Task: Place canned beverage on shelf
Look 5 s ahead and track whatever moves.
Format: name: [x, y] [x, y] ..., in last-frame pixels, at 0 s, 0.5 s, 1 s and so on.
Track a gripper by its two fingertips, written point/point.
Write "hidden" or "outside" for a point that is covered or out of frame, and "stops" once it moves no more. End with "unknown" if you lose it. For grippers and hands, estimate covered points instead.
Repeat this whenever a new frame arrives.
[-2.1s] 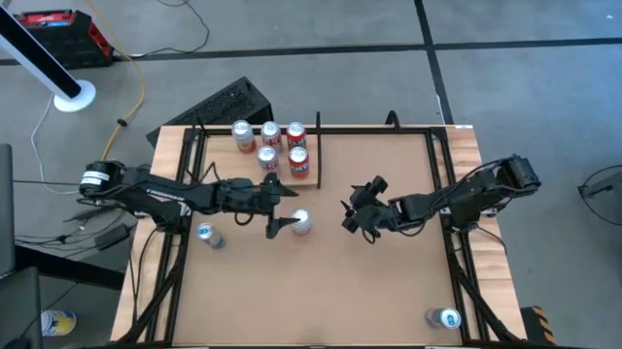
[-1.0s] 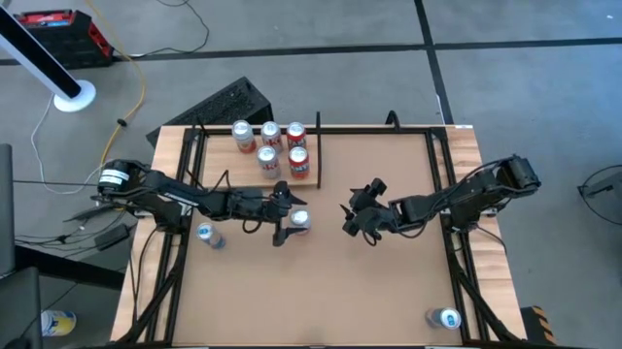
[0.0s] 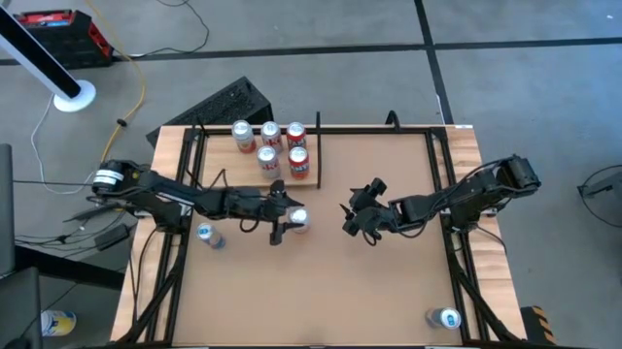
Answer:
silver and orange soda can: [299, 219] [263, 193] [240, 170] [239, 162] [242, 162] stops
robot's left gripper: [306, 207]/[305, 222] [267, 183]/[269, 199] [238, 150]/[245, 164] [237, 141]/[244, 152] [243, 144]/[249, 156] [241, 142]/[249, 156] [231, 142]/[239, 158] [237, 160]/[241, 174] [240, 167]/[241, 168] stops

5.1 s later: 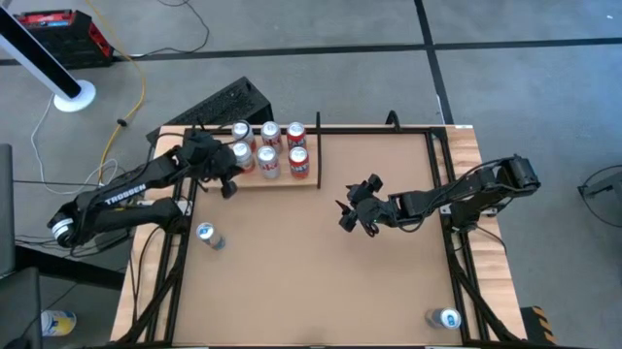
slim blue and silver can: [210, 236] [210, 236] [210, 236] [210, 236] [210, 236] [210, 236] [210, 236] [210, 236] [214, 223] [215, 192] [214, 172]
robot's left gripper: [244, 169]/[244, 169] [247, 188]/[247, 188] [228, 242]/[228, 242] [212, 228]/[211, 232] [215, 217]/[212, 236] [213, 220]/[210, 241] [209, 223]/[206, 243] [210, 224]/[206, 242] [212, 218]/[210, 234] [210, 178]/[210, 194] [215, 158]/[217, 172]

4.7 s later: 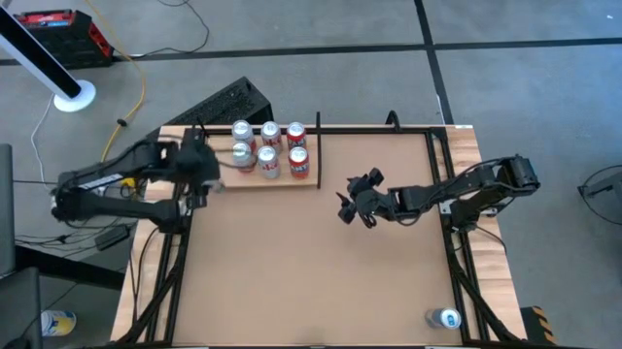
slim blue and silver can: [212, 180] [216, 167] [216, 166] [216, 166] [216, 166] [216, 166] [216, 164] [215, 161] [215, 159] [215, 156] [215, 150]
robot's left gripper: [210, 170]/[210, 184] [213, 153]/[215, 167] [211, 150]/[216, 166] [210, 139]/[216, 157] [209, 164]/[212, 178] [212, 169]/[212, 169] [212, 162]/[212, 162] [213, 161]/[213, 161] [211, 163]/[211, 163] [209, 159]/[209, 159] [207, 151]/[207, 151]

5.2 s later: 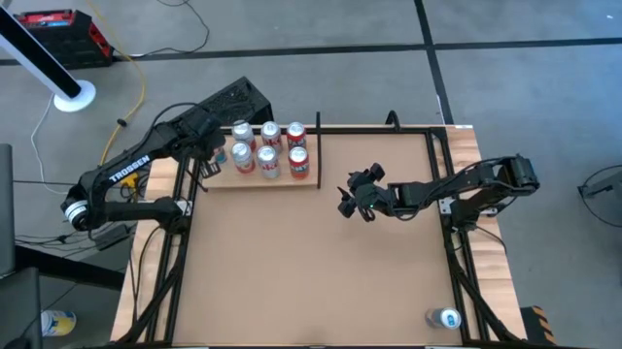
robot's left gripper: [208, 148]/[208, 148] [210, 142]/[210, 142] [208, 143]/[208, 143] [211, 142]/[211, 142] [210, 139]/[210, 139] [211, 160]/[211, 160] [232, 187]/[232, 187] [226, 182]/[226, 182] stops
robot's right gripper: [338, 186]/[349, 173] [338, 186]/[349, 173] [338, 186]/[349, 173] [338, 186]/[349, 173] [338, 186]/[349, 173] [338, 185]/[350, 172] [318, 238]/[317, 219] [364, 277]/[374, 268] [430, 316]/[452, 310] [440, 319]/[464, 313] [436, 320]/[464, 311]

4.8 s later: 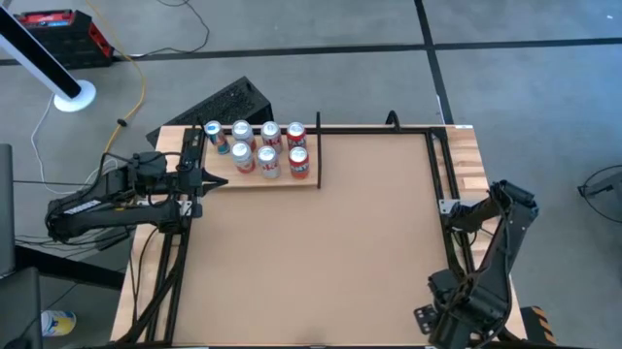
slim silver can with blue tab: hidden hidden hidden [348, 257] [276, 216] [274, 224] hidden hidden hidden [296, 229] [296, 229]
robot's left gripper: [228, 181]/[228, 181] [228, 181]/[228, 181] [228, 181]/[228, 181] [230, 181]/[230, 181] [231, 182]/[231, 182] [231, 184]/[231, 184] [231, 184]/[231, 184] [231, 184]/[231, 184] [231, 184]/[231, 184] [247, 207]/[247, 209] [278, 205]/[273, 221]
robot's right gripper: [437, 318]/[465, 310] [435, 322]/[462, 313] [430, 321]/[445, 311] [359, 258]/[370, 246] [279, 217]/[283, 203] [284, 231]/[287, 216] [314, 238]/[317, 223] [309, 240]/[314, 218] [320, 235]/[324, 218] [344, 233]/[347, 215] [361, 241]/[371, 226]

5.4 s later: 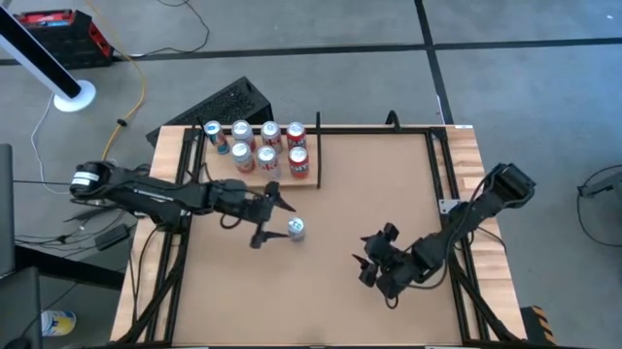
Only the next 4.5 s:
slim silver can with blue tab: [296, 229] [296, 229] [296, 229] [296, 229] [295, 229] [295, 229] [295, 226] [276, 211] [242, 192] [220, 171]
robot's left gripper: [297, 211]/[290, 234] [308, 215]/[303, 239] [311, 214]/[307, 237] [310, 210]/[306, 238] [307, 210]/[304, 237] [305, 211]/[302, 237] [305, 214]/[303, 230] [281, 193]/[282, 210] [244, 176]/[247, 191] [216, 153]/[224, 167]
robot's right gripper: [353, 253]/[361, 237] [351, 254]/[360, 239] [351, 256]/[360, 241] [351, 256]/[360, 242] [351, 256]/[360, 242] [351, 256]/[360, 241] [351, 256]/[360, 241] [351, 255]/[359, 240] [346, 242]/[355, 227] [343, 237]/[351, 222]

